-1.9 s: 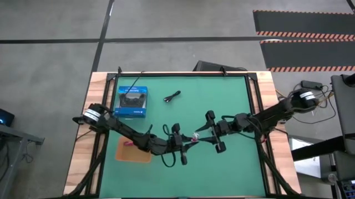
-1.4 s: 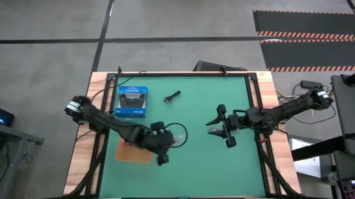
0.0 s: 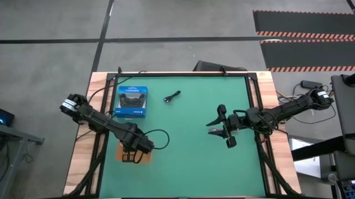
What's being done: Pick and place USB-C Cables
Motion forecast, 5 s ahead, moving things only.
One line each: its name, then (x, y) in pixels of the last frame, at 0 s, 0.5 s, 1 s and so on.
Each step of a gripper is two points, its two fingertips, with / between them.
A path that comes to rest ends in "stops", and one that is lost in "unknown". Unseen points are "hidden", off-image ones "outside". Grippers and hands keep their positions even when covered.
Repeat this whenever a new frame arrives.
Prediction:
white coiled cable with red tie: (142, 142) (140, 145) (138, 147) (138, 148) (138, 149) (138, 149) (138, 150) (137, 150) hidden hidden hidden
left gripper: (140, 140)/(140, 143) (139, 143)/(139, 146) (138, 145)/(138, 148) (138, 146)/(138, 149) (138, 148)/(138, 150) (138, 148)/(138, 150) (138, 148)/(138, 151) (137, 149)/(137, 152) stops

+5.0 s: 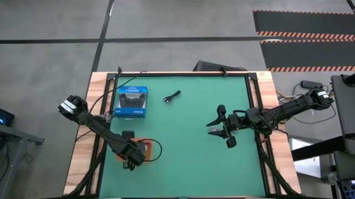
left gripper: (136, 151)/(136, 154) (136, 151)/(136, 154) (136, 151)/(136, 154) (135, 150)/(136, 155) (137, 149)/(137, 155) (142, 144)/(143, 150) (152, 132)/(155, 138) (162, 114)/(165, 120) (171, 96)/(175, 102) (169, 93)/(173, 99) (169, 93)/(174, 99)

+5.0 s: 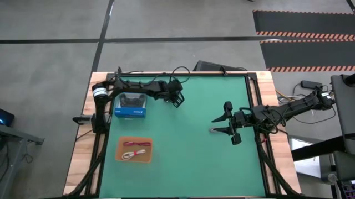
black coiled cable: hidden hidden hidden hidden (179, 96) (175, 114) (165, 139) (148, 148) (139, 145) stops
left gripper: (169, 93)/(174, 99) (170, 94)/(174, 99) (171, 96)/(172, 98) (171, 95)/(173, 97) (177, 96)/(179, 98) (174, 114)/(175, 116) (164, 138)/(164, 140) (147, 147)/(146, 149) (139, 144)/(139, 146) (138, 146)/(138, 148) (138, 146)/(138, 149)

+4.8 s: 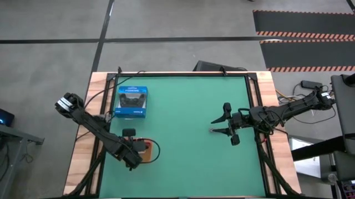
grey coiled cable: (223, 130) (223, 130) (223, 130) (223, 130) (223, 130) (223, 130) (223, 130) (223, 130) (223, 130) (223, 130) (214, 130)
left gripper: (138, 146)/(138, 149) (138, 146)/(138, 149) (138, 146)/(138, 150) (138, 145)/(138, 151) (143, 145)/(143, 151) (156, 142)/(156, 149) (162, 141)/(163, 147) (163, 140)/(164, 146) stops
right gripper: (210, 123)/(212, 130) (210, 123)/(212, 130) (210, 123)/(212, 130) (210, 123)/(212, 130) (210, 123)/(212, 131) (208, 128)/(209, 135) (214, 129)/(214, 136) (221, 128)/(221, 135) (222, 128)/(222, 133) (222, 129)/(222, 132) (213, 130)/(213, 132)

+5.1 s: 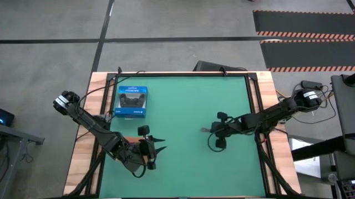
grey coiled cable: (212, 130) (197, 132) (197, 134) (196, 135) (195, 136) (195, 136) (196, 136) (195, 137) (193, 142) (178, 147) (153, 148)
left gripper: (166, 140)/(167, 146) (170, 138)/(172, 145) (179, 137)/(180, 143) (187, 136)/(189, 142) (194, 135)/(196, 141) (195, 136)/(196, 140) (196, 136)/(197, 139) (196, 138)/(197, 140) (193, 143)/(193, 145) (178, 146)/(178, 148) (152, 146)/(152, 148)
right gripper: (211, 130)/(211, 132) (198, 132)/(198, 134) (197, 133)/(197, 135) (196, 134)/(196, 137) (195, 135)/(196, 138) (196, 134)/(196, 139) (196, 133)/(196, 139) (195, 132)/(197, 140) (201, 129)/(204, 138) (204, 128)/(207, 137) (205, 128)/(207, 137)

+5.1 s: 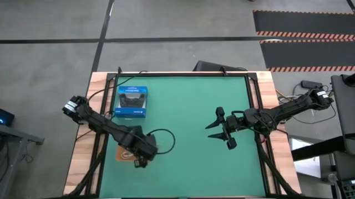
grey coiled cable: (148, 148) (141, 143) (139, 143) (138, 144) stops
left gripper: (146, 146)/(146, 148) (140, 142)/(140, 144) (138, 142)/(138, 144) (138, 143)/(138, 145) (138, 143)/(138, 145) (138, 142)/(138, 146) (136, 141)/(136, 146) (139, 139)/(139, 144) (157, 135)/(157, 138) (151, 121)/(151, 123) (147, 120)/(147, 121)
right gripper: (205, 128)/(207, 137) (205, 128)/(207, 137) (205, 128)/(207, 137) (205, 128)/(207, 137) (205, 128)/(207, 137) (205, 129)/(207, 137) (205, 129)/(207, 137) (205, 129)/(207, 137) (209, 128)/(211, 136) (210, 113)/(211, 122) (217, 110)/(217, 118)

